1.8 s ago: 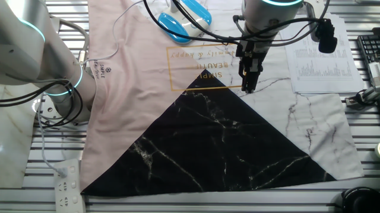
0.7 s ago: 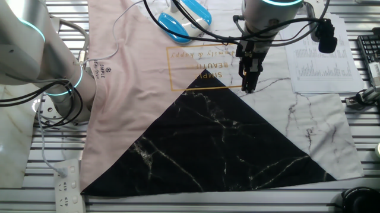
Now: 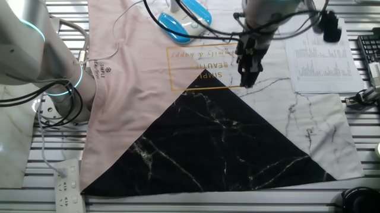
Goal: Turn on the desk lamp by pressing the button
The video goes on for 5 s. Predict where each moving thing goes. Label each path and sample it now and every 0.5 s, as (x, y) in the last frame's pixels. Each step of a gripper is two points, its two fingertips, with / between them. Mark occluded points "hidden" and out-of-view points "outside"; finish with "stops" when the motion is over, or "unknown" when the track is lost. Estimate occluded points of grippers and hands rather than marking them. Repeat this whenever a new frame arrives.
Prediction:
gripper: (240, 62)/(244, 84) (234, 66)/(236, 73) (231, 70)/(231, 70) (231, 70)/(231, 70) (232, 69)/(232, 69) (231, 70)/(231, 70) (231, 68)/(231, 68) (232, 67)/(232, 67) (232, 62)/(232, 62) (234, 56)/(234, 56) (236, 53)/(236, 53)

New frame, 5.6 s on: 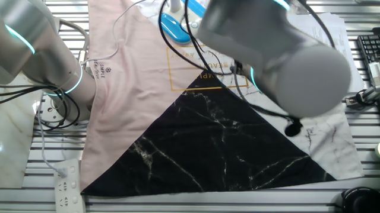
gripper: (238, 48)/(238, 48) (238, 45)/(238, 45) (236, 45)/(236, 45) (235, 47)/(235, 47) (233, 48)/(233, 48) (234, 48)/(234, 48) (233, 48)/(233, 48) (232, 48)/(232, 48) (230, 35)/(230, 35) (225, 27)/(225, 27) (220, 35)/(220, 35)

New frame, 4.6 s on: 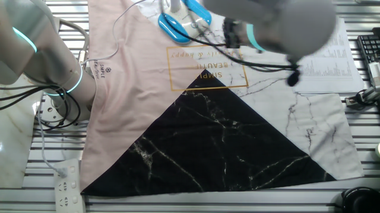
gripper: (221, 27)/(221, 27) (221, 34)/(221, 34) (222, 23)/(222, 23) (222, 25)/(222, 25) (222, 24)/(222, 24) (222, 24)/(222, 24) (219, 19)/(219, 19) (215, 15)/(215, 15) (212, 15)/(212, 15) (207, 15)/(207, 15) (204, 15)/(204, 15)

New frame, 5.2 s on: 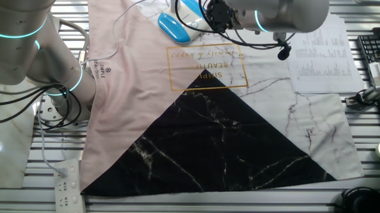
gripper: (204, 15)/(204, 15) (204, 19)/(204, 19) (204, 19)/(204, 19) (204, 20)/(204, 20) (204, 20)/(204, 20) (203, 20)/(203, 20) (200, 20)/(200, 20) (199, 20)/(199, 20) (200, 19)/(200, 19) (199, 21)/(199, 21) (196, 22)/(196, 22)

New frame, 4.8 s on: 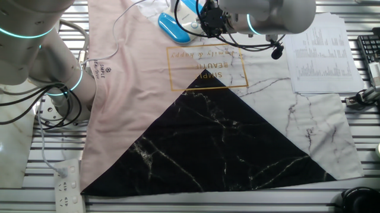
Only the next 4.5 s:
gripper: (198, 21)/(198, 21) (195, 23)/(195, 23) (195, 26)/(195, 26) (195, 23)/(195, 23) (197, 16)/(197, 16) (207, 15)/(207, 15) (216, 15)/(216, 15) (219, 17)/(219, 17) (216, 21)/(216, 21) (214, 26)/(214, 26)

